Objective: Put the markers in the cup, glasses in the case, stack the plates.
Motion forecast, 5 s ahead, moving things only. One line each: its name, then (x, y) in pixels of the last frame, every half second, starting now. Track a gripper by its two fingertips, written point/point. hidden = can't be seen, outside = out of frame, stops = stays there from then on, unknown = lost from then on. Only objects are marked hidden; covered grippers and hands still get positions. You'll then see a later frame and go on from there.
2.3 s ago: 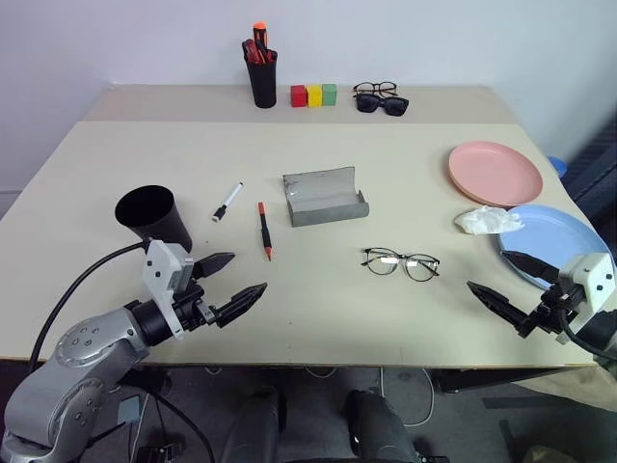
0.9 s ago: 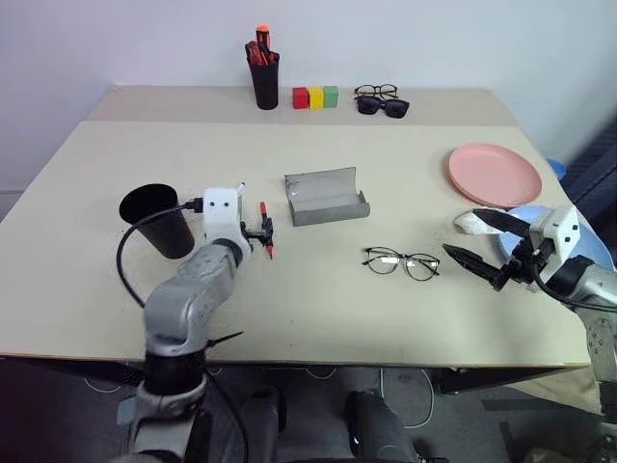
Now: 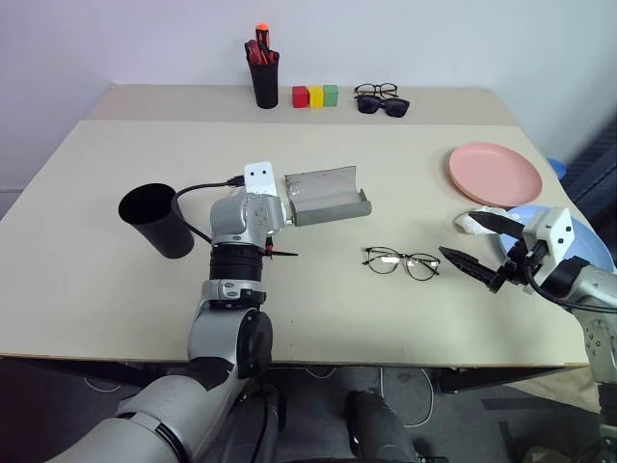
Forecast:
red and black marker: (267, 231) (230, 187) (183, 133) (143, 129) hidden hidden (162, 214) stops
left gripper: (255, 228)/(276, 230) (222, 180)/(234, 180) (177, 121)/(187, 121) (137, 117)/(147, 116) (128, 142)/(163, 142) (162, 149)/(209, 151) (192, 169)/(231, 175) (200, 188)/(233, 195) (202, 195)/(233, 202) (204, 201)/(232, 207) (208, 203)/(228, 209)
right gripper: (439, 247)/(468, 213) (434, 243)/(463, 208) (426, 236)/(454, 202) (421, 232)/(448, 199) (419, 233)/(446, 198) (416, 231)/(443, 197) (416, 234)/(443, 200) stops

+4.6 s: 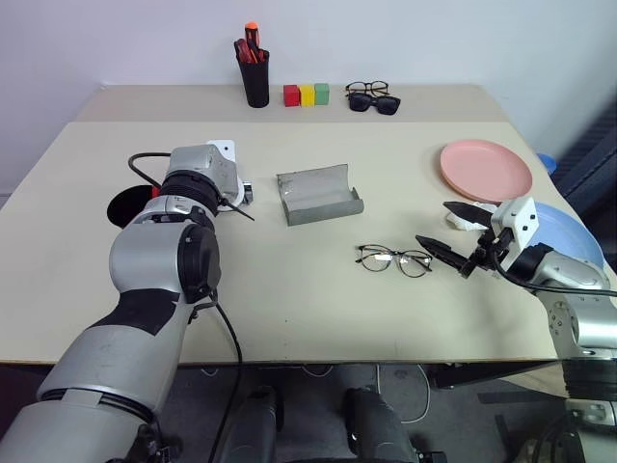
white marker with black cap: hidden hidden hidden hidden hidden (280, 177) (217, 166) (155, 155) (138, 174) (157, 215) hidden
grey glasses case: (319, 197) (319, 197) (319, 197) (324, 197) (332, 198) (340, 199) (342, 199) (344, 199) (345, 199) stops
left gripper: (204, 202)/(231, 208) (208, 204)/(227, 209) (212, 206)/(222, 210) (232, 203)/(239, 206) (263, 197)/(270, 200) (273, 183)/(279, 187) (214, 178)/(223, 180) (155, 173)/(166, 173) (126, 180)/(151, 178) (113, 187)/(168, 183) (186, 185)/(236, 192)
right gripper: (415, 235)/(443, 203) (414, 236)/(442, 203) (414, 236)/(441, 203) (414, 236)/(441, 204) (414, 235)/(442, 204) (411, 235)/(439, 203) (394, 238)/(414, 200) (377, 241)/(390, 197) (371, 242)/(382, 196) (373, 241)/(384, 196) (386, 245)/(402, 201)

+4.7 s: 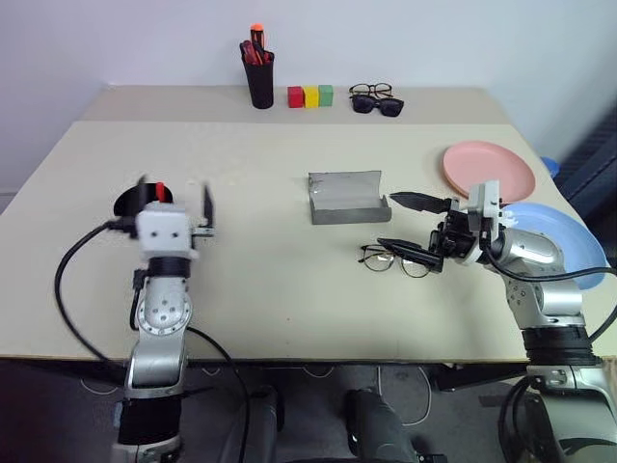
grey glasses case: (348, 199) (351, 201) (354, 204) (357, 210) (361, 232) (357, 234) (350, 228) (347, 229) (346, 227) stops
thin-framed clear glasses: (397, 261) (397, 261) (396, 261) (396, 263) (399, 275) stops
left gripper: (144, 176)/(205, 181) (214, 191)/(256, 199) (285, 207)/(307, 216) (341, 224)/(348, 235) (342, 246)/(347, 257) (338, 250)/(342, 260) (331, 245)/(335, 255) (324, 246)/(327, 260) (309, 246)/(311, 269) (298, 251)/(299, 282) (292, 263)/(292, 298)
right gripper: (377, 240)/(389, 195) (391, 247)/(411, 206) (406, 255)/(432, 216) (417, 260)/(449, 224) (417, 258)/(450, 223) (417, 262)/(447, 227) (431, 284)/(460, 247) (446, 301)/(473, 263) (429, 300)/(447, 260) (408, 297)/(416, 256) (391, 295)/(394, 258)

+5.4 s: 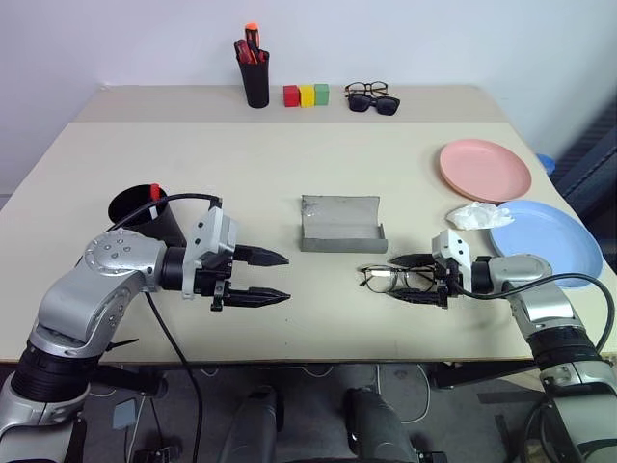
red and black marker: (161, 214) (163, 213) (152, 217) (150, 218) (152, 218) (155, 216) (161, 215) (171, 210) stops
grey glasses case: (343, 226) (344, 226) (336, 225) (336, 226) (338, 227) (341, 229) (347, 229) (354, 229) stops
thin-framed clear glasses: (399, 279) (403, 276) (381, 230) (339, 219) (338, 228) (341, 229) (345, 230) (352, 230) stops
blue plate: (546, 243) (547, 245) (536, 237) (535, 237) (537, 238) (543, 242) (550, 245) (560, 251) stops
crumpled white tissue: (478, 216) (479, 217) (469, 212) (469, 212) (470, 213) (475, 215) (483, 217) (492, 221) stops
left gripper: (289, 261)/(291, 296) (287, 258)/(289, 292) (285, 261)/(288, 294) (279, 264)/(285, 296) (268, 257)/(278, 287) (273, 223)/(284, 242) (307, 154)/(310, 158) (322, 185)/(326, 190) (340, 204)/(343, 209) (326, 180)/(330, 184) (334, 197)/(338, 201)
right gripper: (385, 292)/(388, 260) (399, 281)/(401, 272) (376, 234)/(378, 226) (333, 227)/(336, 212) (340, 240)/(345, 209) (377, 263)/(391, 225) (442, 322)/(466, 285) (450, 317)/(482, 281) (449, 308)/(483, 273) (445, 299)/(478, 264) (442, 291)/(476, 257)

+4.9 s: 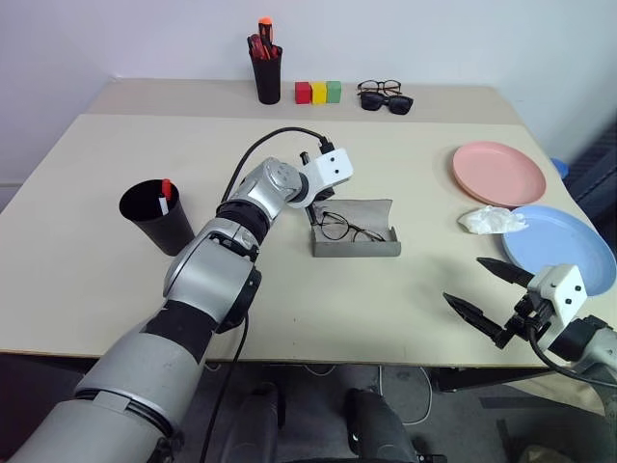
red and black marker: (172, 210) (172, 210) (174, 209) (171, 211) (168, 213) (163, 216) (153, 220) (154, 219) (151, 221) (154, 220) (156, 218)
white marker with black cap: (170, 221) (170, 221) (172, 220) (170, 222) (168, 223) (163, 226) (152, 231) (153, 230) (150, 232) (153, 230) (155, 229)
grey glasses case: (355, 230) (359, 245) (360, 245) (357, 245) (354, 246) (351, 246) (345, 245) stops
blue plate: (559, 251) (558, 250) (558, 250) (557, 247) (555, 245) (552, 218) (525, 149) (477, 161) (473, 160) (476, 162) (480, 164)
crumpled white tissue: (492, 221) (491, 220) (491, 220) (487, 218) (484, 217) (480, 216) (472, 215) (473, 215) (467, 213) (468, 212) (465, 146)
left gripper: (331, 189)/(335, 193) (349, 229)/(352, 235) (377, 215)/(380, 221) (387, 211)/(393, 233) (396, 208)/(407, 246) (393, 210)/(408, 253) (377, 214)/(395, 254) (350, 211)/(372, 247) (355, 213)/(377, 248) (346, 209)/(369, 242) (335, 199)/(360, 232)
right gripper: (443, 293)/(476, 258) (442, 283)/(476, 249) (463, 266)/(503, 240) (480, 260)/(508, 243) (497, 254)/(514, 247) (503, 227)/(513, 223) (480, 162)/(489, 157) (437, 161)/(469, 146) (449, 213)/(479, 198) (458, 215)/(471, 208) (460, 149)/(468, 145)

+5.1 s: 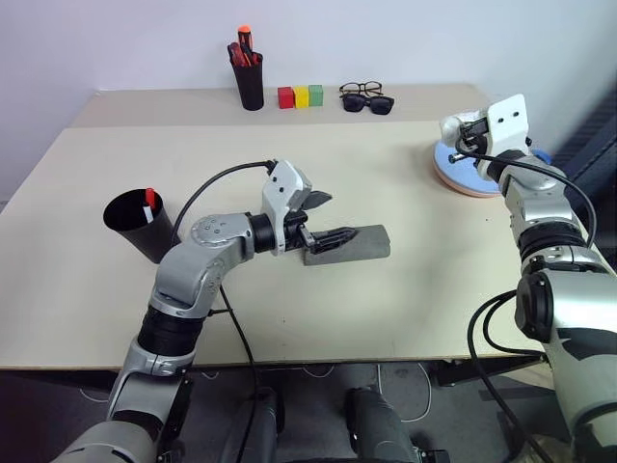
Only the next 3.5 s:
crumpled white tissue: (465, 130) (446, 179) (427, 191) (426, 191) (420, 194) (415, 196) (424, 185) (478, 146)
left gripper: (333, 197)/(359, 231) (306, 204)/(338, 233) (305, 204)/(336, 231) (308, 204)/(338, 232) (317, 206)/(347, 234) (327, 207)/(357, 236) stops
right gripper: (460, 133)/(468, 129) (448, 168)/(471, 150) (437, 180)/(463, 166) (425, 201)/(452, 188) (428, 196)/(444, 188) (431, 191)/(437, 188) (441, 178)/(445, 174) (493, 146)/(499, 134)

